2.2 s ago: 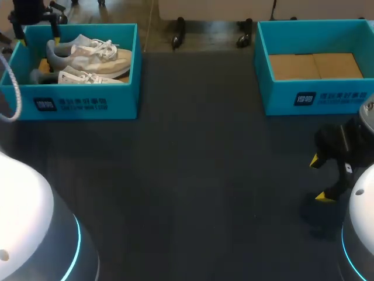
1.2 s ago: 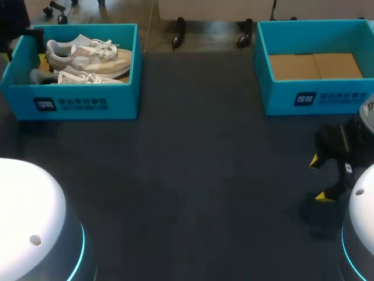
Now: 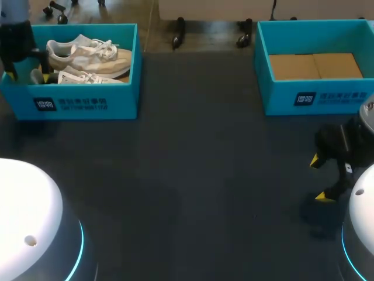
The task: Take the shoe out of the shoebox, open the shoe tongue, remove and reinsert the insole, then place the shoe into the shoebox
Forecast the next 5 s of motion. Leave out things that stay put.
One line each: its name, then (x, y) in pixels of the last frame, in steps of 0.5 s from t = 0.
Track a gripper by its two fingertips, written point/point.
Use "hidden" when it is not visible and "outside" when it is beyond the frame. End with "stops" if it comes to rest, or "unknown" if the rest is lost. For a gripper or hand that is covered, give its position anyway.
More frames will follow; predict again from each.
white sneaker with black logo: (78, 83) (78, 83) (78, 83) (78, 83) (77, 81) (71, 71) (62, 52) (61, 44) (66, 47) (78, 67) (103, 98)
robot's left gripper: (45, 81)/(17, 79) (49, 85)/(23, 84) (48, 89)/(26, 89) (45, 93)/(30, 92) (38, 93)/(33, 93) (29, 80)/(24, 80) (19, 56)/(13, 56) (2, 35)/outside (12, 52)/(4, 52) (22, 71)/(14, 71) (45, 98)/(38, 98)

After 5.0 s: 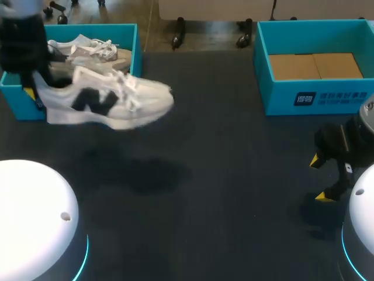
white sneaker with black logo: (103, 98) (143, 137) (163, 158) (176, 172) (194, 198) (199, 207) (203, 208) (206, 208) stops
robot's left gripper: (45, 98)/(38, 98) (85, 139)/(77, 139) (107, 156)/(100, 156) (114, 162)/(107, 162) (136, 190)/(129, 189) (141, 197)/(135, 196) (149, 197)/(142, 197) (152, 198)/(146, 198) (165, 201)/(142, 198) (168, 188)/(133, 190) (147, 179)/(112, 189)

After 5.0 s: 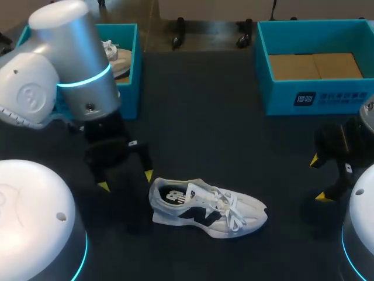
robot's left gripper: (147, 179)/(112, 189) (133, 168)/(101, 185) (115, 173)/(91, 197) (109, 172)/(93, 198) (99, 183)/(86, 210) (95, 183)/(83, 212) (95, 182)/(86, 210) (96, 189)/(90, 216) (104, 190)/(99, 217) (122, 189)/(119, 216) (124, 189)/(121, 217)

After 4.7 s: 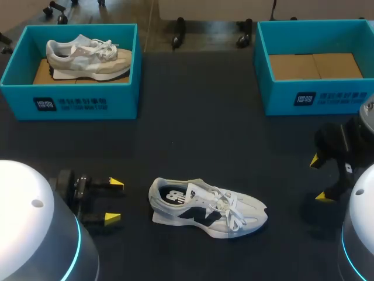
robot's left gripper: (123, 188)/(120, 215) (130, 188)/(128, 216) (144, 185)/(141, 212) (155, 187)/(150, 214) (163, 188)/(157, 215) (169, 189)/(162, 215) (175, 191)/(167, 217) (176, 190)/(169, 217) (180, 192)/(173, 218) stops

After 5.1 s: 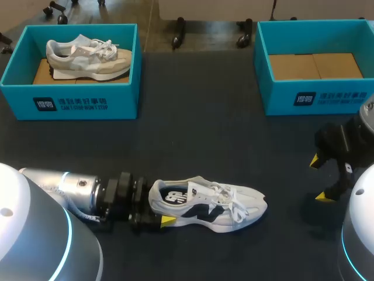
robot's right gripper: (319, 199)/(314, 169) (319, 199)/(314, 169) (319, 199)/(314, 169) (311, 181)/(315, 155) (298, 172)/(318, 148) (269, 167)/(303, 153) (251, 165)/(291, 163) (229, 171)/(268, 172) (200, 173)/(237, 172) (181, 181)/(218, 176) (173, 188)/(207, 180)

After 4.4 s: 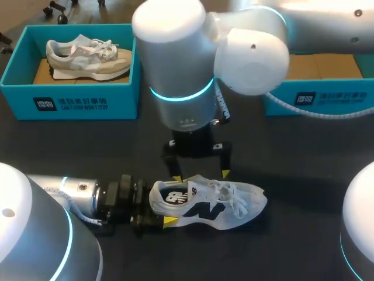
robot's right gripper: (183, 181)/(221, 176) (174, 186)/(209, 178) (179, 193)/(211, 182) (184, 198)/(214, 185) (191, 204)/(220, 189) (197, 201)/(225, 186) (201, 193)/(232, 181) (209, 189)/(225, 184) (208, 190)/(212, 189) (222, 189)/(223, 189) (235, 187)/(236, 187)

